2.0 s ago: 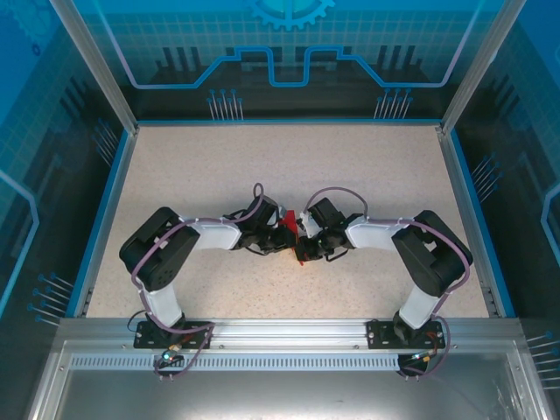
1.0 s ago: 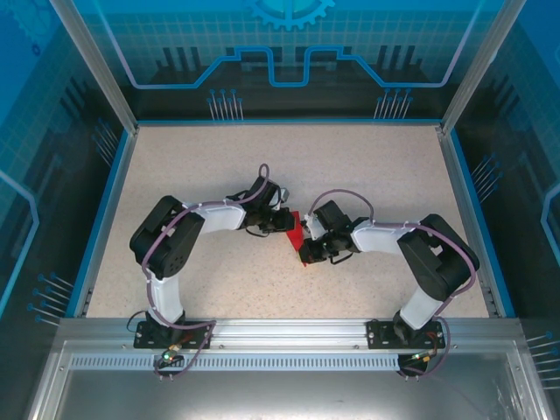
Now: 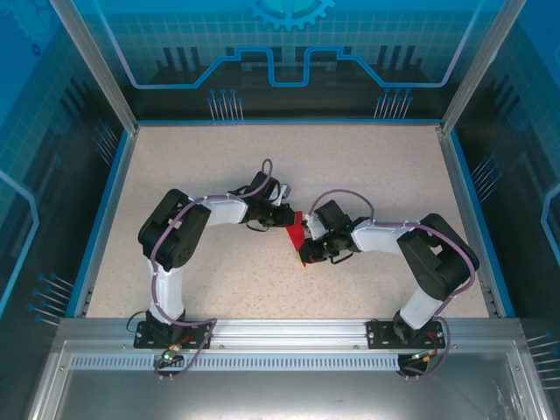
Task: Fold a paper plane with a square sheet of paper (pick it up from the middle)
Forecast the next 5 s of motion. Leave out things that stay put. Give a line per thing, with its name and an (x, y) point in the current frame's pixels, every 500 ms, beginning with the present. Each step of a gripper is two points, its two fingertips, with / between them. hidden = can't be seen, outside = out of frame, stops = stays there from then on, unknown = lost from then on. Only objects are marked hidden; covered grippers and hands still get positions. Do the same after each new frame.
robot's left gripper: (290, 221)/(292, 221) (283, 211)/(286, 211) (270, 193)/(273, 193) (290, 214)/(292, 214) (289, 223)/(290, 223) (289, 222)/(291, 222) stops
robot's right gripper: (302, 259)/(302, 259) (302, 259)/(302, 259) (302, 260)/(302, 260) (303, 260)/(303, 260) (304, 260)/(304, 260) (296, 246)/(296, 246) (292, 234)/(292, 234) (292, 236)/(292, 236) (302, 250)/(302, 250) (308, 261)/(308, 261) (313, 269)/(313, 269)

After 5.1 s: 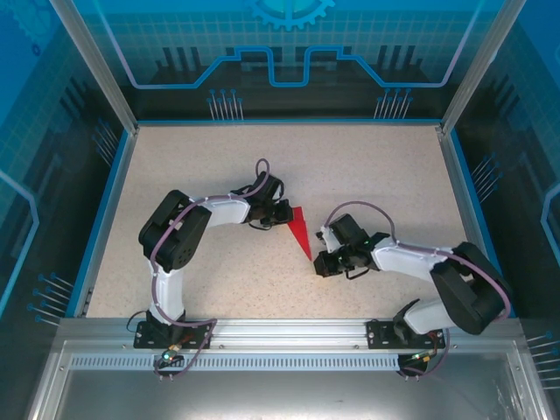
robot's left gripper: (287, 219)/(289, 218) (277, 211)/(295, 209) (280, 210)/(306, 212) (278, 216)/(304, 219) (277, 218)/(303, 221) (278, 221)/(294, 223) (280, 223)/(288, 223) (283, 218)/(283, 218) (296, 212)/(296, 212) (299, 223)/(299, 223) (294, 226)/(294, 226)
robot's right gripper: (316, 269)/(316, 269) (330, 225)/(354, 228) (343, 223)/(370, 229) (345, 222)/(372, 229) (345, 222)/(373, 229) (345, 223)/(372, 229) (344, 224)/(371, 230) (343, 225)/(370, 231) (336, 221)/(359, 227) (305, 226)/(317, 227) (301, 229)/(314, 230)

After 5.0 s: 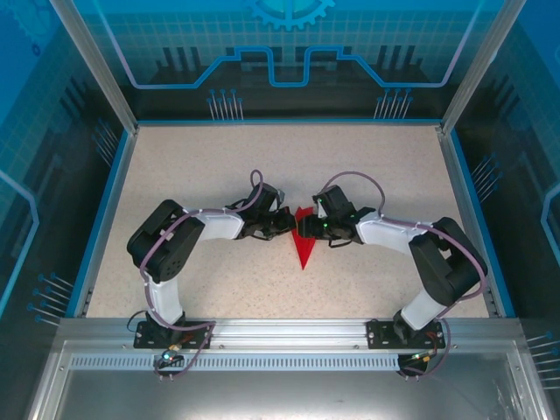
robot's left gripper: (294, 226)/(294, 226) (294, 228)/(294, 228) (293, 228)/(293, 228) (293, 228)/(293, 228) (293, 228)/(293, 228) (294, 228)/(294, 228) (295, 226)/(295, 226) (283, 224)/(293, 220) (248, 220)/(275, 211) (244, 222)/(272, 213) (238, 224)/(267, 216)
robot's right gripper: (301, 230)/(314, 230) (297, 237)/(314, 238) (298, 244)/(314, 244) (293, 243)/(309, 245) (290, 239)/(306, 242) (296, 246)/(309, 247) (300, 242)/(307, 243) (306, 243)/(307, 243) (316, 239)/(318, 238) stops

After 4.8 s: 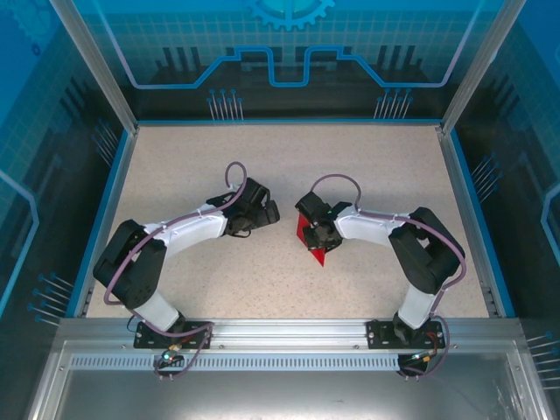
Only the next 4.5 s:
red paper plane: (312, 234) (301, 212) (297, 200) stops
robot's left gripper: (242, 223)/(270, 214) (234, 223)/(263, 215) (230, 222)/(259, 213) (228, 226)/(257, 217) (213, 210)/(244, 202) (163, 200)/(195, 189) (157, 206)/(187, 198) (177, 200)/(206, 197) (180, 196)/(209, 194) (181, 197)/(210, 195)
robot's right gripper: (314, 243)/(318, 242) (303, 219)/(303, 219) (299, 205)/(302, 204) (300, 207)/(303, 207) (296, 178)/(315, 178) (388, 173)/(421, 183) (387, 197)/(419, 202) (366, 197)/(396, 195) stops

